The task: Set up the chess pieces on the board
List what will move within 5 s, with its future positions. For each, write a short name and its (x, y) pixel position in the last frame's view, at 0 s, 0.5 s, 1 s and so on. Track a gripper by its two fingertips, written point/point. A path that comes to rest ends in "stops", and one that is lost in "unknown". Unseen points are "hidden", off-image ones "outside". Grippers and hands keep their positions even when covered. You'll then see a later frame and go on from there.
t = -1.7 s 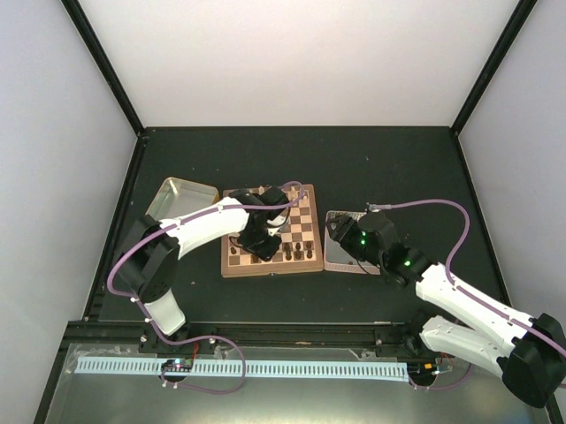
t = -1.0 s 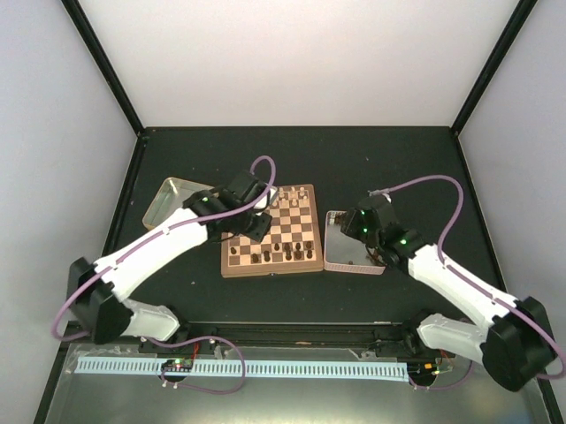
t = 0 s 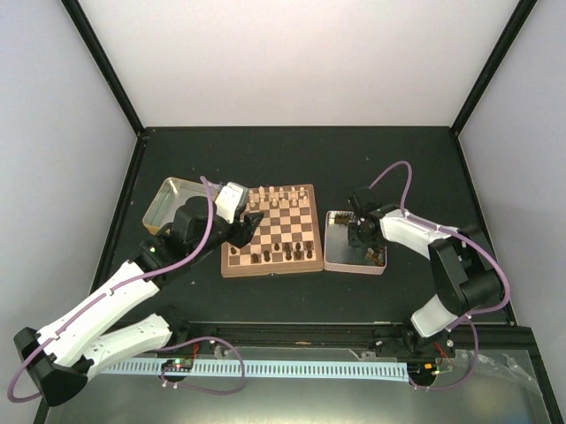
dark chess pawn: (370, 253) hidden (370, 253) (370, 253) hidden hidden (312, 220) (302, 230) (297, 232) (290, 231) hidden
left gripper: (258, 223)/(264, 213) (259, 223)/(265, 213) (261, 223)/(266, 213) (262, 223)/(268, 213) (263, 223)/(268, 214) (267, 223)/(272, 214) (288, 217)/(292, 210) (300, 230)/(302, 225) (298, 232)/(300, 227) (283, 232)/(284, 228) (258, 245)/(261, 241)
right gripper: (356, 246)/(363, 245) (356, 250)/(365, 248) (355, 250)/(364, 248) (356, 250)/(364, 248) (358, 253)/(365, 251) (353, 250)/(358, 248) (309, 226)/(312, 221) (300, 236)/(303, 230) (298, 238)/(302, 230) (298, 236)/(308, 219) (302, 234)/(312, 220)

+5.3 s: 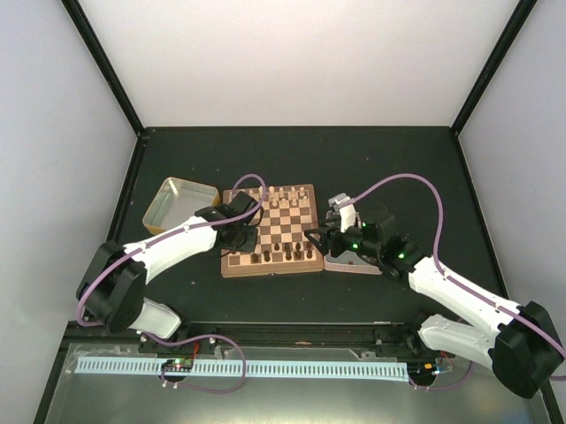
left gripper: (245, 252)/(249, 248) (245, 252)/(249, 248) (244, 253)/(249, 249) (244, 238)/(248, 229) (249, 228)/(252, 220) (253, 221)/(256, 214) (255, 223)/(257, 216) (255, 223)/(258, 216) (256, 223)/(259, 216) stops
right gripper: (304, 232)/(314, 220) (305, 232)/(315, 220) (306, 231)/(317, 221) (340, 230)/(343, 219) (340, 228)/(342, 218) (337, 225)/(339, 216) (339, 226)/(340, 217) (341, 229)/(343, 219) (340, 228)/(342, 219) (339, 226)/(341, 220) (333, 224)/(335, 218)

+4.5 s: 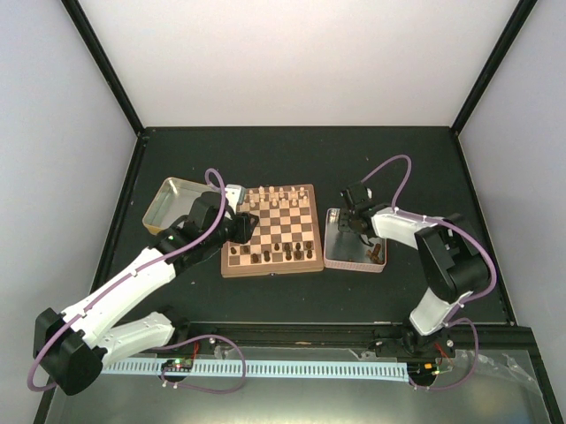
left gripper: (256, 223)/(259, 216) (260, 222)/(262, 215) (263, 220)/(265, 213) (267, 218)/(269, 211) (270, 216)/(272, 210) (273, 214)/(275, 208) (277, 213)/(278, 206) (280, 211)/(281, 205) (284, 209)/(285, 203) (279, 209)/(279, 203) (270, 209)/(270, 204)
right gripper: (340, 226)/(341, 220) (334, 224)/(335, 218) (327, 222)/(329, 217) (321, 220)/(323, 215) (315, 218)/(317, 213) (309, 217)/(311, 211) (303, 215)/(304, 210) (297, 213)/(298, 208) (291, 211)/(292, 206) (288, 213)/(289, 208) (286, 217)/(287, 212)

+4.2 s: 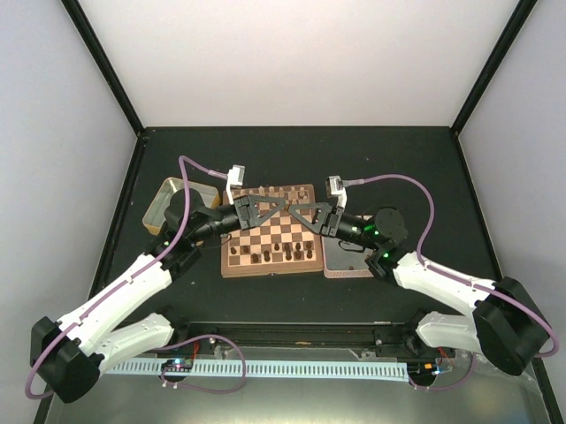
left gripper: (285, 208)/(286, 202) (276, 209)/(276, 203) (267, 209)/(267, 204) (258, 209)/(258, 204) (249, 209)/(249, 205) (240, 209)/(240, 206) (232, 209)/(230, 207) (223, 209)/(221, 207) (214, 210)/(212, 208) (205, 210)/(203, 209) (196, 210)/(193, 209)
right gripper: (289, 210)/(290, 206) (287, 214)/(288, 210) (285, 218)/(287, 214) (283, 222)/(285, 217) (281, 226)/(283, 221) (279, 230)/(282, 225) (277, 234)/(280, 229) (275, 237)/(278, 233) (272, 241)/(277, 237) (270, 245)/(275, 241) (268, 249)/(274, 245)

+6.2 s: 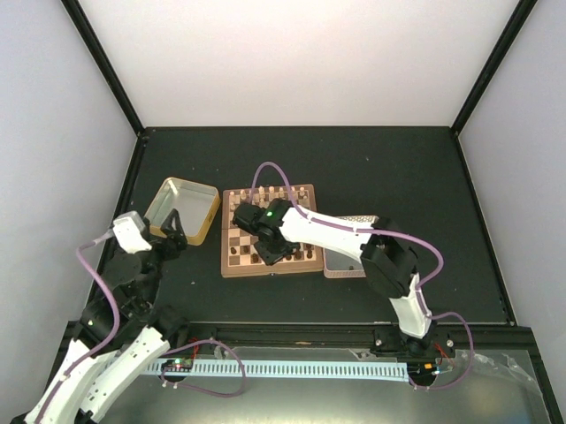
left gripper: (176, 210)/(172, 211) (257, 236)/(260, 229) (294, 248)/(299, 243) (287, 256)/(292, 250) (284, 258)/(290, 252) (279, 258)/(286, 252) (276, 258)/(282, 253) (275, 254)/(283, 249) (246, 236)/(250, 227) (235, 228)/(238, 219) (234, 227)/(237, 218)
right gripper: (264, 258)/(270, 254) (294, 244)/(292, 235) (314, 241)/(312, 232) (318, 240)/(316, 232) (318, 240)/(317, 231) (318, 241)/(317, 232) (318, 241)/(317, 232) (311, 245)/(309, 236) (290, 255)/(286, 246) (281, 259)/(276, 251) (280, 260)/(275, 251)

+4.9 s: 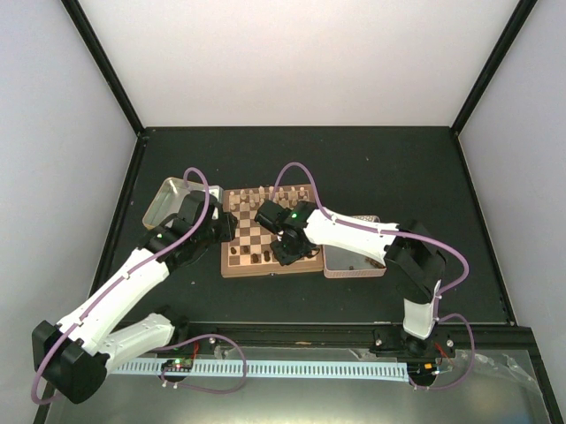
right gripper: (280, 260)/(275, 251) (278, 258)/(272, 250) (277, 258)/(272, 249) (278, 258)/(273, 249) (279, 258)/(273, 250) (279, 259)/(274, 250) (303, 258)/(299, 249) (348, 256)/(347, 247) (353, 262)/(351, 254) (350, 257)/(349, 249) (352, 256)/(351, 248)

